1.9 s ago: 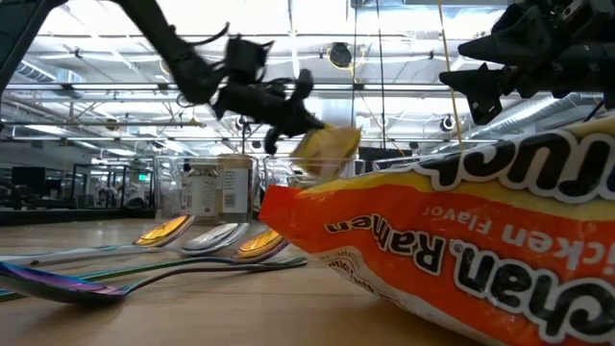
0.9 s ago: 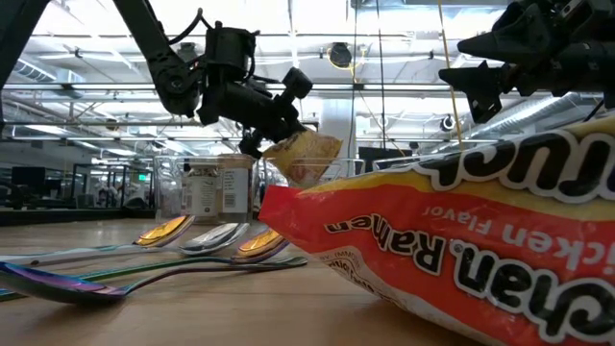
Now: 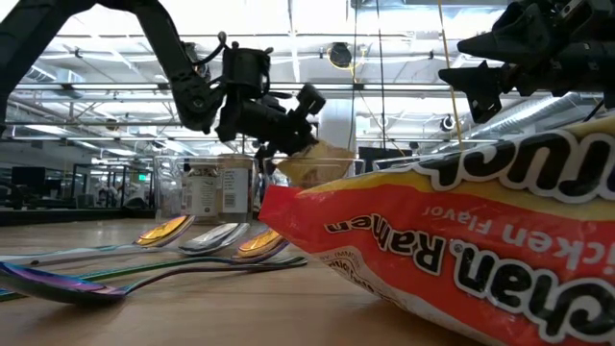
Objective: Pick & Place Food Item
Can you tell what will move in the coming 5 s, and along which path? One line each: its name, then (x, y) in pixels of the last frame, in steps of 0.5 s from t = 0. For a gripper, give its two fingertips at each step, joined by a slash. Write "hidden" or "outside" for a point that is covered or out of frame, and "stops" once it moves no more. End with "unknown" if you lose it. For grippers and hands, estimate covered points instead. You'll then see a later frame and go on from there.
yellow ramen packet: (316, 167) (311, 173) (311, 185) (311, 194) stops
iridescent spoon: (108, 245) (108, 245) (108, 245) (108, 245) (108, 245) (108, 245) (108, 245) (108, 245) (95, 238) (117, 202) (286, 95)
robot's left gripper: (319, 139)/(320, 138) (315, 150)/(326, 140) (321, 141)/(342, 131) (333, 110)/(353, 106) (300, 78)/(308, 63) (229, 119)/(221, 80) (179, 190)/(155, 146) (192, 239)/(177, 213) (188, 246)/(179, 235) (208, 193)/(207, 190) (327, 40)/(326, 39)
robot's right gripper: (456, 54)/(440, 78) (456, 54)/(440, 78) (456, 54)/(440, 78) (456, 56)/(440, 80) (456, 55)/(440, 79) (454, 57)/(438, 81) (454, 57)/(439, 81) (454, 57)/(439, 81) (454, 57)/(439, 81) (454, 57)/(439, 81) (443, 53)/(432, 77)

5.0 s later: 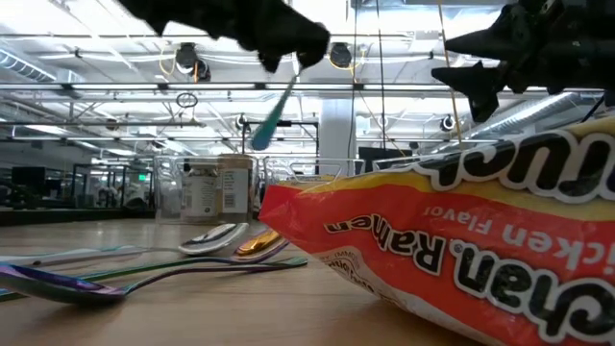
iridescent spoon: (286, 95) (354, 116) (354, 115) (363, 114) (391, 109) (411, 122) (418, 131) (424, 120) (426, 151) (413, 164) (413, 176)
robot's left gripper: (327, 40)/(326, 39) (386, 57)/(386, 57) (385, 57)/(385, 55) (382, 63)/(385, 57) (322, 19)/outside (281, 115)/(290, 104) (279, 122)/(290, 110) (280, 120)/(291, 108) (285, 114)/(296, 100) stops
robot's right gripper: (443, 53)/(432, 77) (381, 67)/(377, 90) (362, 72)/(360, 89) (362, 82)/(362, 83) (387, 60)/(387, 60) (422, 111)/(422, 111) (414, 99)/(414, 99) (442, 101)/(442, 101) (429, 134)/(429, 134) (421, 155)/(421, 155) (421, 166)/(426, 166)

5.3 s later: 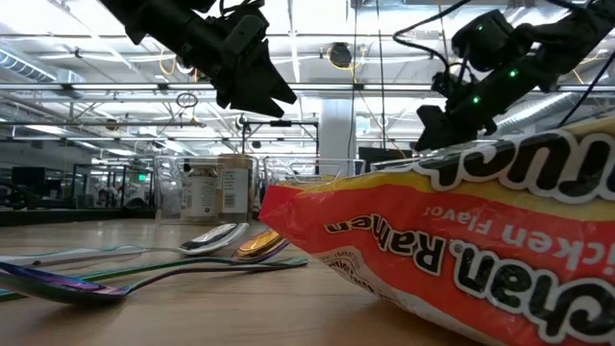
silver spoon: (130, 251) (130, 251) (130, 251) (130, 251) (132, 250) (104, 247) (213, 152) (298, 113) (319, 109) (323, 104) (357, 87)
iridescent spoon: (156, 266) (156, 266) (156, 266) (156, 266) (156, 266) (156, 254) (163, 268) stops
robot's left gripper: (285, 114)/(296, 100) (278, 126)/(286, 101) (220, 181)/(203, 143) (234, 252)/(215, 234) (220, 264)/(210, 257) (200, 246)/(198, 245) (268, 95)/(268, 94) (335, 28)/(335, 28) (349, 44)/(349, 43) (350, 41)/(350, 40) outside
robot's right gripper: (416, 153)/(430, 152) (408, 85)/(416, 97) (423, 21)/(415, 43) (423, 12)/(412, 36) (422, 16)/(412, 39) (423, 17)/(412, 40) (420, 14)/(411, 38) (371, 44)/(370, 65) (333, 52)/(333, 74) (333, 66)/(333, 68) (356, 47)/(356, 47)

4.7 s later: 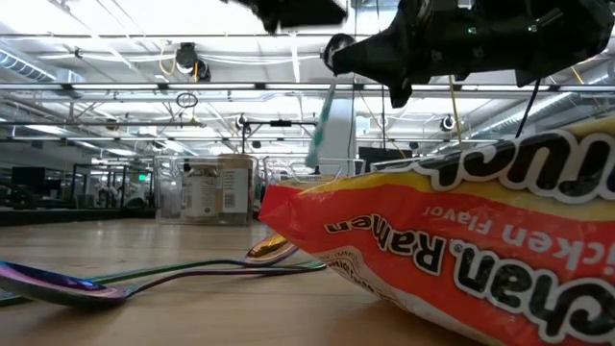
silver spoon: (327, 99) (378, 79) (417, 141) (426, 173) hidden hidden hidden hidden hidden hidden hidden
iridescent spoon: (163, 268) (163, 268) (163, 268) (163, 268) (163, 268) (163, 268) (163, 268) (163, 268) (163, 268) (153, 260) (164, 223)
purple iridescent spoon: (135, 285) (135, 285) (135, 285) (135, 285) (135, 285) (135, 285) (135, 285) (135, 285) (135, 285) (140, 288) (147, 290)
robot's left gripper: (345, 26)/(348, 20) (299, 15)/outside (307, 99)/(315, 89) (312, 113)/(323, 106) (313, 113)/(324, 105) (312, 113)/(324, 105) (301, 123)/(303, 101) (275, 140)/(258, 106) (291, 241)/(272, 217) (282, 277)/(269, 267) (273, 212)/(272, 211)
robot's right gripper: (334, 66)/(334, 67) (384, 48)/(384, 48) (430, 123)/(430, 123) (424, 156)/(424, 156) (419, 158)/(430, 158) (406, 130)/(423, 128) (400, 90)/(413, 98) (405, 63)/(411, 80) stops

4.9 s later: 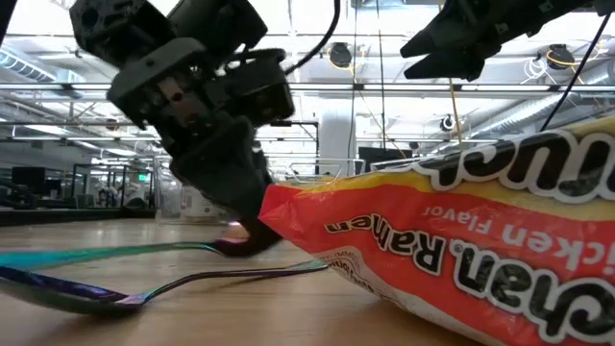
iridescent spoon: (139, 250) (261, 115) (280, 102) (298, 89) (302, 88) (311, 92) (368, 82) (426, 132) (440, 165) hidden hidden
robot's left gripper: (271, 243)/(270, 241) (318, 71)/(317, 70) (333, 48)/(333, 48) (335, 36)/(336, 36) (335, 36)/(336, 35) (334, 8)/outside (318, 44)/(321, 23) (325, 96)/(331, 81) (328, 104)/(335, 90) stops
robot's right gripper: (403, 60)/(407, 80) (397, 44)/(400, 68) (378, 50)/(379, 74) (324, 54)/(328, 80) (325, 65)/(325, 68) (326, 70)/(326, 70) (376, 43)/(376, 43) (434, 111)/(434, 111) (445, 157)/(445, 157) (444, 163)/(448, 164) (426, 134)/(438, 139)

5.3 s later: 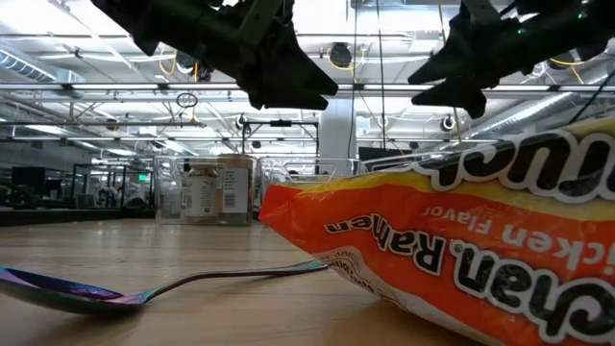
orange ramen packet: hidden hidden hidden hidden hidden hidden hidden hidden hidden (469, 94) (414, 101)
robot's left gripper: (328, 105)/(336, 90) (327, 108)/(336, 94) (327, 108)/(336, 94) (335, 98)/(341, 73) (350, 63)/(341, 23) (344, 77)/(337, 44) (344, 78)/(338, 44) (344, 80)/(339, 47) (344, 81)/(340, 48) (357, 56)/(361, 22) (359, 63)/(363, 24)
robot's right gripper: (409, 86)/(413, 105) (416, 148)/(417, 149) (437, 166)/(437, 166) (421, 109)/(422, 109) (416, 57)/(416, 60) outside/(499, 7) outside/(570, 232) outside/(591, 248) (599, 207)/(598, 208) (483, 66)/(483, 66) (428, 88)/(428, 88)

